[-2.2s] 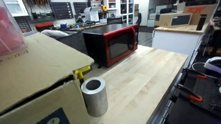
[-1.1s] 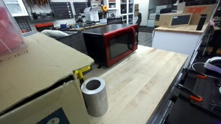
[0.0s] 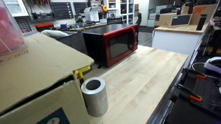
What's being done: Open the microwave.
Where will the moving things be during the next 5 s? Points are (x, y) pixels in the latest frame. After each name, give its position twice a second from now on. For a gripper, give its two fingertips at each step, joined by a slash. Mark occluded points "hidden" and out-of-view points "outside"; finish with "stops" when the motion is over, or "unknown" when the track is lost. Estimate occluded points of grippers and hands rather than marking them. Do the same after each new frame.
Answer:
gripper: (189, 14)/(179, 15) (181, 19)/(170, 20) (163, 23)/(154, 24) (150, 23)/(142, 26) (149, 23)/(141, 25) (148, 25)/(140, 27) (144, 27)/(137, 30) (141, 26)/(135, 30) (135, 31)/(131, 35) (134, 33)/(132, 34) (134, 33)/(133, 34)

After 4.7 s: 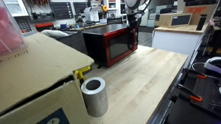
red microwave door: (121, 45) (121, 45) (122, 45) (125, 47) (128, 48) stops
gripper: (134, 33)/(132, 34) (134, 33)/(133, 34) (136, 34)/(134, 35) (145, 36)/(143, 38) (155, 38)/(152, 43) (159, 24)/(158, 28) (153, 11)/(150, 14) (139, 24)/(132, 27) (134, 31)/(126, 33) (135, 31)/(126, 32) (136, 35)/(126, 37)

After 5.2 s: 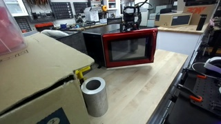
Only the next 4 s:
red microwave door: (129, 48) (132, 52) (131, 57) (129, 60) stops
gripper: (136, 36)/(126, 38) (138, 38)/(128, 40) (137, 40)/(126, 43) (135, 40)/(125, 43) (135, 35)/(126, 38) (141, 24)/(133, 28) (153, 13)/(147, 17) (163, 4)/(158, 7) (163, 4)/(158, 6)

